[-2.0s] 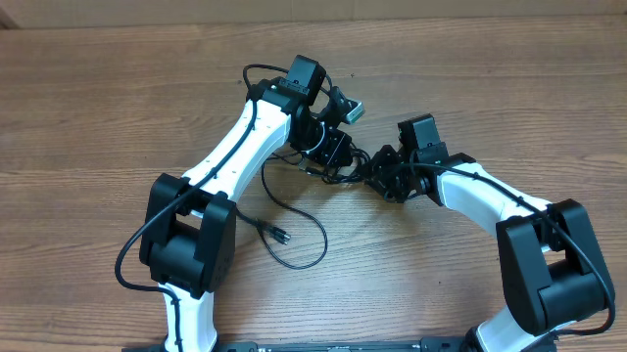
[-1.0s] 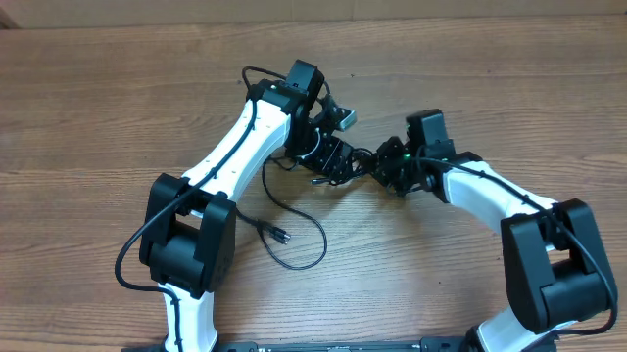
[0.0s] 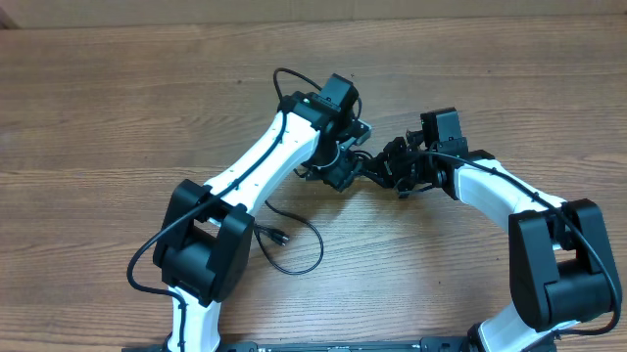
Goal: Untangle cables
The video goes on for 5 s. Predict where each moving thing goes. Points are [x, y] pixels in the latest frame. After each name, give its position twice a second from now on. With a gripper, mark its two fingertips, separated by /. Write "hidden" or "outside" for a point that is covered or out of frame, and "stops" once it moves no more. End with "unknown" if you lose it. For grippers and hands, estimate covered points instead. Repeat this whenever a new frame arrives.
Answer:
black USB cable: [335, 172] [319, 167] [325, 172] [327, 170] [331, 172] [330, 171] [330, 170] [328, 169] [313, 168] [302, 163] [294, 152]
black USB cable: [295, 186] [281, 180] [285, 183] [286, 183] [291, 184] [292, 183] [291, 182] [290, 182] [278, 176] [269, 173] [260, 170]
black cable with silver plug: [286, 218] [281, 214] [282, 216] [282, 216] [285, 217] [285, 217] [285, 217] [285, 217] [277, 213] [272, 209] [265, 202]
robot's left gripper: [323, 168]/[347, 183] [285, 155]/[310, 165] [321, 182]/[335, 194] [323, 166]/[336, 181] [331, 170]/[346, 188] [329, 171]/[341, 186] [330, 176]/[336, 183] [329, 177]/[329, 178] [306, 161]/[307, 161] [298, 157]/[298, 157] [293, 156]/[293, 157]
robot's right gripper: [361, 171]/[361, 171] [362, 179]/[362, 179] [362, 179]/[362, 179] [360, 179]/[360, 179] [358, 179]/[358, 179] [355, 176]/[355, 176] [352, 173]/[352, 173] [351, 173]/[351, 173] [350, 175]/[350, 175] [350, 173]/[350, 173] [357, 173]/[371, 199]

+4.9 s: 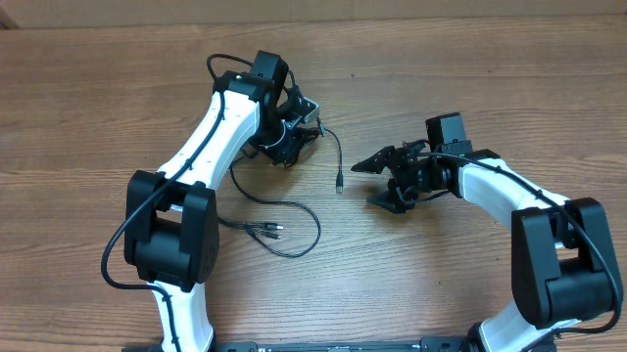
black USB cable: [291, 153] [302, 152] [326, 160] [326, 161] [321, 166] [316, 170] [302, 169] [278, 102] [254, 56] [277, 37] [254, 137]
black USB cable: [259, 170] [264, 171] [283, 179] [284, 179] [282, 180] [281, 182] [271, 180] [263, 144] [263, 97] [286, 66] [277, 126]
black cable with silver plug: [265, 201] [267, 203] [278, 213] [278, 213] [278, 215] [277, 217] [270, 213] [272, 186] [275, 133] [284, 110] [277, 148]
robot's left gripper: [293, 156]/[293, 157] [312, 159]/[312, 159] [345, 174]/[346, 174] [347, 173]/[347, 173] [359, 176]/[360, 176] [314, 176]/[314, 176] [295, 174]/[295, 174] [274, 80]/[274, 80] [228, 9]/[228, 9] outside [249, 115]/[270, 121]
robot's right gripper: [355, 173]/[369, 198] [353, 164]/[367, 188] [350, 158]/[363, 181] [350, 157]/[363, 181] [363, 169]/[364, 170] [369, 183]/[369, 183] [359, 172]/[385, 201] stops

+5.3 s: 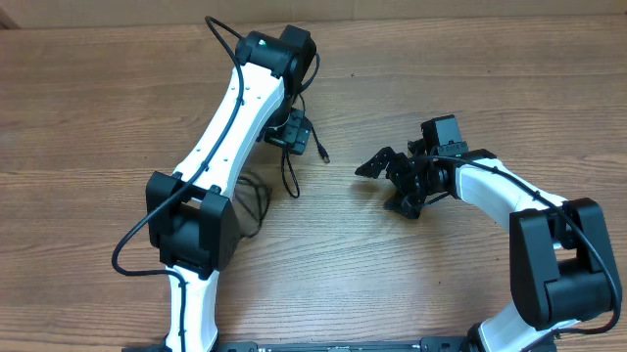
black USB cable: [249, 190] [236, 197] [236, 197] [236, 197] [236, 197] [236, 197] [239, 196] [255, 196] [271, 195] [289, 187] [319, 133]
black USB cable: [268, 147] [257, 145] [257, 145] [257, 145] [257, 145] [257, 145] [258, 145] [267, 147] [275, 150] [283, 153] [286, 157]
black cable with silver plug: [270, 156] [261, 159] [261, 159] [261, 159] [260, 159] [259, 159] [258, 160] [262, 163] [266, 166] [271, 170] [280, 179]
robot's left gripper: [245, 135]/[291, 150] [200, 124]/[251, 122] [151, 125]/[200, 112] [142, 122]/[190, 104] stops
robot's right gripper: [360, 175]/[387, 203] [357, 178]/[384, 200] [343, 157]/[377, 168] [293, 183]/[330, 172] [259, 198]/[295, 176] [241, 181]/[275, 158] [226, 195]/[249, 176] [238, 192]/[243, 188] [253, 194]/[255, 193] [279, 145]/[279, 145] [324, 91]/[324, 91]

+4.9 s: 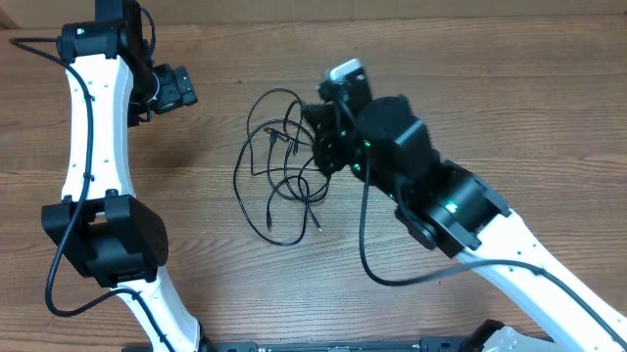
black USB cable: [315, 158] [367, 83] [441, 76] [487, 81] [511, 79] [542, 98] [574, 130] [582, 166] stops
black USB cable: [285, 157] [298, 160] [310, 162] stops
black cable with silver plug: [279, 179] [288, 179] stops
robot's right gripper: [311, 110]/[311, 110] [440, 3]/[440, 3] outside outside [604, 14]/[604, 14] outside outside outside [567, 92]/[592, 120] [384, 127]/[416, 118] [332, 178]/[355, 146]

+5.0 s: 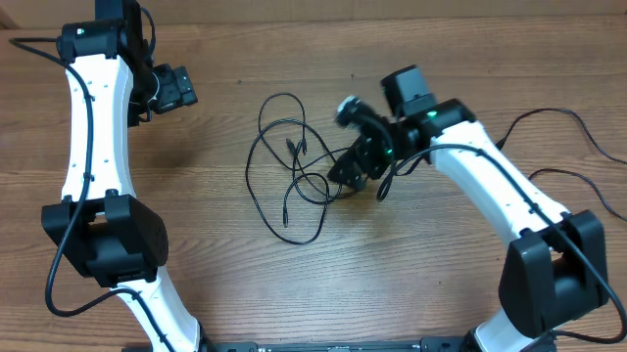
black USB cable: [312, 161] [312, 161] [312, 161] [314, 161] [338, 126] [367, 96] [404, 75] [473, 67] [517, 75] [549, 101] [576, 139]
black cable with silver plug: [292, 179] [292, 179] [292, 179] [292, 179] [308, 174] stops
robot's right gripper: [332, 178]/[355, 146] [319, 181]/[328, 137] [316, 177]/[323, 142] [324, 159]/[324, 159] [336, 75]/[336, 75] [383, 21]/[383, 21] outside outside outside outside outside

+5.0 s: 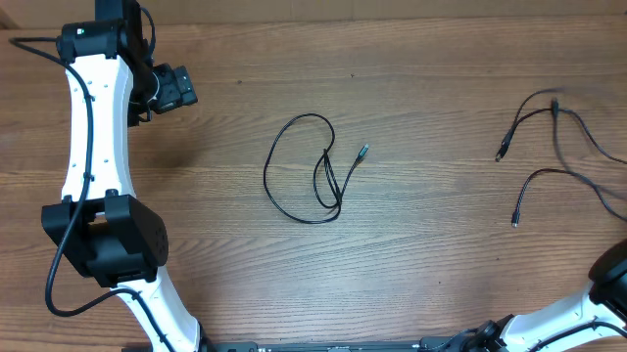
black cable with silver plug: [312, 172] [312, 172] [312, 172] [312, 172] [312, 172] [314, 180] [315, 182] [315, 182] [314, 183] [295, 157] [269, 122]
robot's right gripper: outside [592, 68]/outside [386, 89]/[419, 79] [326, 130]/[357, 111] [305, 150]/[332, 131] [317, 142]/[317, 142] [317, 121]/[327, 115] [300, 202]/[319, 185] [280, 233]/[298, 207] [281, 197]/[281, 197] [299, 26]/[299, 26]

